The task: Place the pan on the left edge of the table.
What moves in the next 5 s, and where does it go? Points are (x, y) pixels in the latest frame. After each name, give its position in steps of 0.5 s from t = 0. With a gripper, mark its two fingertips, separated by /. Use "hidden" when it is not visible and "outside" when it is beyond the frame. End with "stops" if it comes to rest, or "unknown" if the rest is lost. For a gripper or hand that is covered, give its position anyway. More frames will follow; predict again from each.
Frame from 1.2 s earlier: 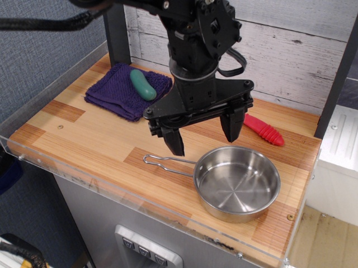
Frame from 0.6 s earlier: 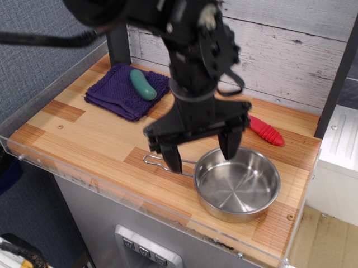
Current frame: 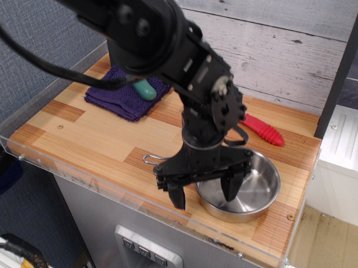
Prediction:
steel pan: (234, 183) (234, 183) (237, 179) (239, 176) (196, 151) (138, 125) (107, 115) (116, 122) (122, 131) (122, 140) (122, 142)
black robot gripper: (180, 208)/(230, 200) (191, 207)/(225, 202) (194, 200)/(218, 196) (197, 193)/(212, 189) (153, 168)/(166, 164) (99, 144)/(110, 139) (72, 134)/(82, 129) (84, 141)/(94, 137) (90, 151)/(100, 147) (89, 160)/(104, 156) (79, 165)/(110, 160)

